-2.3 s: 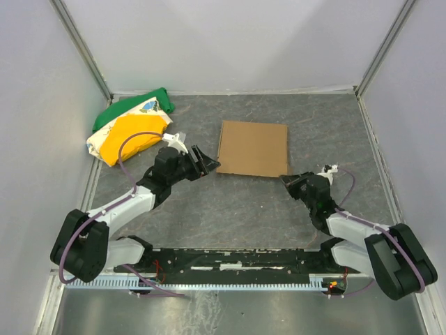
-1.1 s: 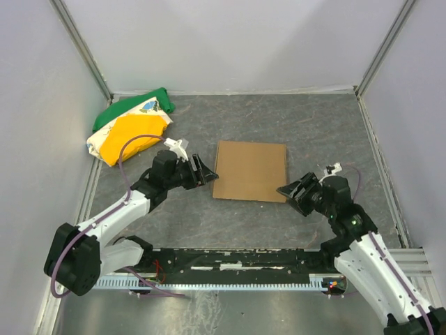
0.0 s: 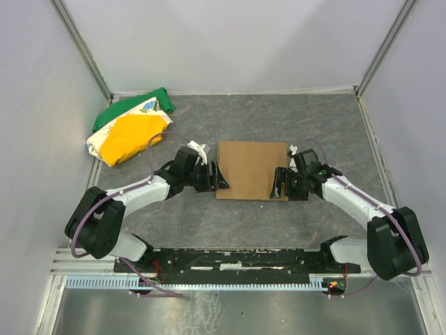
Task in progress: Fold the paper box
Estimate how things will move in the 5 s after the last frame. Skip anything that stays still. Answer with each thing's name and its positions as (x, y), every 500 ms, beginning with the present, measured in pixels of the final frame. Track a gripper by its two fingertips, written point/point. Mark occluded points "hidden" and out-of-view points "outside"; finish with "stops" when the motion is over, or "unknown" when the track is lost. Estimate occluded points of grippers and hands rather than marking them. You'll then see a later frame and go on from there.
robot's left gripper: (216, 189)/(229, 187) (216, 188)/(230, 186) (217, 182)/(231, 181) (216, 185)/(230, 184) (215, 187)/(229, 186) (215, 192)/(228, 191) (213, 194)/(227, 194) (207, 193)/(222, 192) (206, 190)/(220, 191) (212, 189)/(226, 190) (212, 186)/(226, 186)
robot's right gripper: (270, 196)/(288, 199) (269, 191)/(287, 194) (272, 195)/(289, 197) (271, 196)/(288, 198) (270, 197)/(287, 200) (270, 200)/(284, 202) (270, 199)/(287, 201) (274, 192)/(291, 192) (270, 188)/(286, 189) (268, 193)/(283, 194) (269, 192)/(283, 194)

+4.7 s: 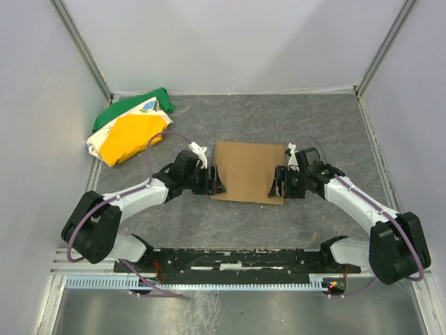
robot's left gripper: (212, 190)/(226, 191) (211, 186)/(225, 186) (210, 192)/(221, 190) (204, 192)/(216, 191) (197, 192)/(210, 191) (197, 195)/(209, 194) (199, 194)/(211, 194) (195, 192)/(208, 192) (200, 187)/(212, 188) (197, 192)/(209, 193) (196, 194)/(208, 196)
robot's right gripper: (268, 195)/(282, 197) (269, 191)/(284, 193) (269, 195)/(280, 197) (266, 193)/(278, 196) (265, 194)/(277, 197) (266, 196)/(278, 198) (261, 196)/(271, 199) (260, 198)/(270, 202) stops

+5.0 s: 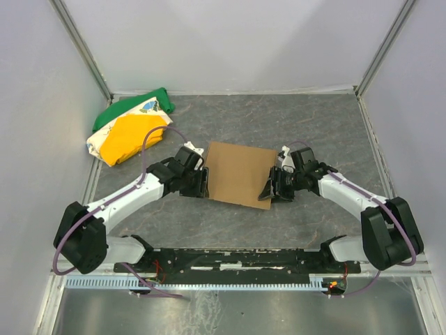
robot's left gripper: (196, 194)/(208, 196) (194, 194)/(206, 196) (188, 182)/(202, 184) (191, 187)/(204, 188) (190, 187)/(205, 187) (195, 191)/(211, 192) (198, 192)/(213, 193) (203, 196)/(217, 197) (206, 190)/(220, 191) (201, 196)/(215, 197) (201, 196)/(215, 197)
robot's right gripper: (258, 198)/(268, 202) (258, 198)/(268, 201) (266, 183)/(278, 184) (253, 180)/(257, 180) (253, 177)/(270, 176) (262, 203)/(282, 205) (255, 200)/(274, 202) (256, 199)/(275, 202) (257, 196)/(277, 198) stops

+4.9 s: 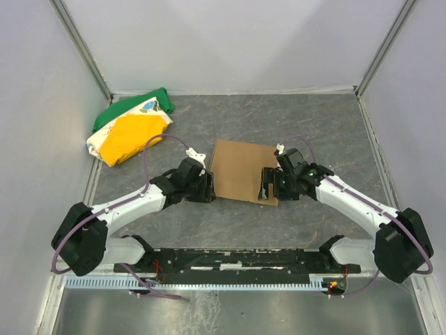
robot's left gripper: (201, 196)/(215, 197) (202, 192)/(215, 193) (205, 191)/(218, 192) (207, 186)/(220, 187) (206, 191)/(219, 193) (208, 190)/(220, 192) (210, 192)/(222, 194) (211, 191)/(223, 193) (207, 189)/(217, 187) (212, 180)/(214, 180) (191, 178)/(204, 174)
robot's right gripper: (258, 197)/(279, 199) (258, 198)/(278, 199) (257, 198)/(277, 199) (258, 198)/(279, 200) (258, 198)/(278, 200) (258, 199)/(279, 200) (263, 196)/(284, 196) (266, 177)/(266, 177) (256, 176)/(256, 176) (253, 175)/(253, 175) (255, 177)/(261, 177)

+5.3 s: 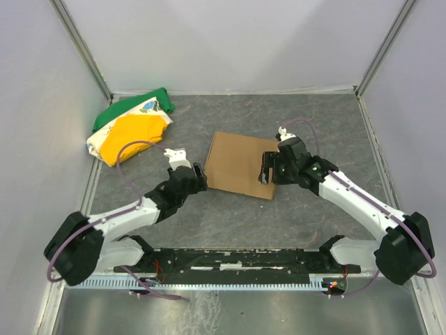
robot's left gripper: (189, 179)/(205, 176) (198, 174)/(214, 172) (203, 177)/(218, 177) (205, 177)/(219, 177) (204, 181)/(218, 180) (200, 177)/(215, 177) (201, 179)/(215, 179) (202, 177)/(215, 179) (201, 182)/(212, 184) stops
robot's right gripper: (259, 178)/(278, 178) (260, 193)/(278, 194) (257, 193)/(274, 195) (258, 192)/(275, 193) (258, 191)/(275, 192) (259, 192)/(276, 193) (255, 192)/(271, 194) stops

